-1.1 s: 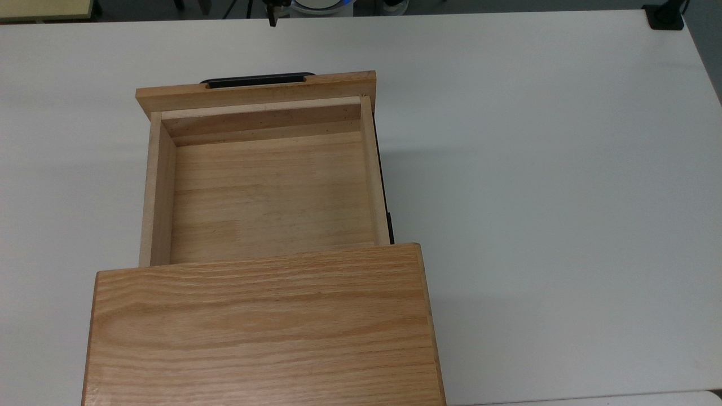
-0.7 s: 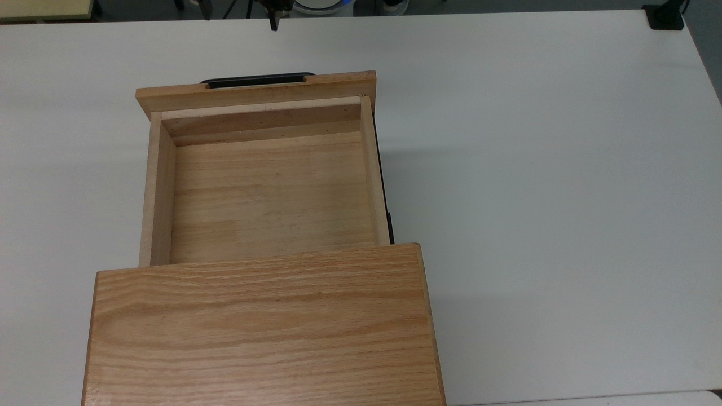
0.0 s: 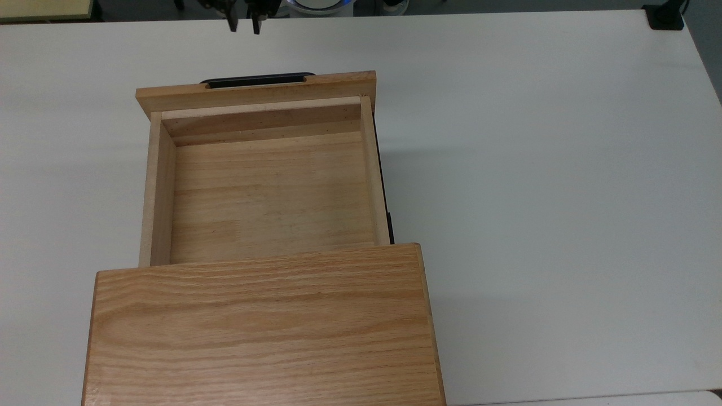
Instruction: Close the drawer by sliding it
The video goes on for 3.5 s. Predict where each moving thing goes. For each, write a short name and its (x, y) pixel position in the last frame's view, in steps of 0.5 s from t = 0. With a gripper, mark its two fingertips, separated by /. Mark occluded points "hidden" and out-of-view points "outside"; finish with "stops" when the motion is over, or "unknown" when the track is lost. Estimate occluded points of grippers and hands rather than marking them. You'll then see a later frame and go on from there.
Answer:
wooden drawer with black handle: (264, 175) (264, 179) (264, 189) (265, 257) (266, 312) (267, 353) (267, 358) (267, 359)
gripper: (237, 33)/(259, 35) (249, 55)/(259, 56) (260, 92)/(267, 93) (257, 153)/(265, 153) (267, 218)/(272, 218) (273, 252)/(279, 252) (251, 227)/(259, 228) (250, 90)/(278, 92)

